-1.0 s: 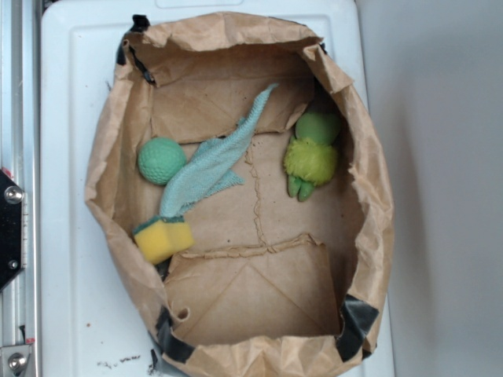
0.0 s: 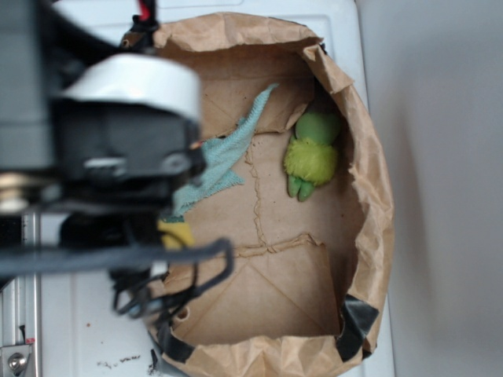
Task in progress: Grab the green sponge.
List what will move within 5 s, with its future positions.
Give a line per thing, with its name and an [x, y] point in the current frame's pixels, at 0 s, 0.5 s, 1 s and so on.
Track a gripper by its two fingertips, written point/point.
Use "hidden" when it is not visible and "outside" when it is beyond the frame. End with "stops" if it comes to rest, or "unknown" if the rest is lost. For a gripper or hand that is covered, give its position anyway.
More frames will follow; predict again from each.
yellow and green sponge: [163, 239] [163, 239] [163, 239] [163, 239] [151, 238] [146, 241] [145, 243] [143, 243] [141, 243] [140, 245] [139, 247]
light teal cloth: [213, 163] [213, 163] [213, 163] [213, 163] [213, 163] [211, 163] [211, 164] [210, 164] [210, 165] [209, 181] [207, 196]
black robot gripper: [134, 149]/[126, 224] [180, 145]/[171, 216] [182, 151]/[173, 220] [211, 159]/[196, 225] [195, 168]/[181, 228] [187, 181]/[176, 225] [183, 196]/[177, 219] [174, 202]/[171, 217] [163, 206]/[159, 220] [161, 212]/[157, 226] [160, 219]/[156, 233]

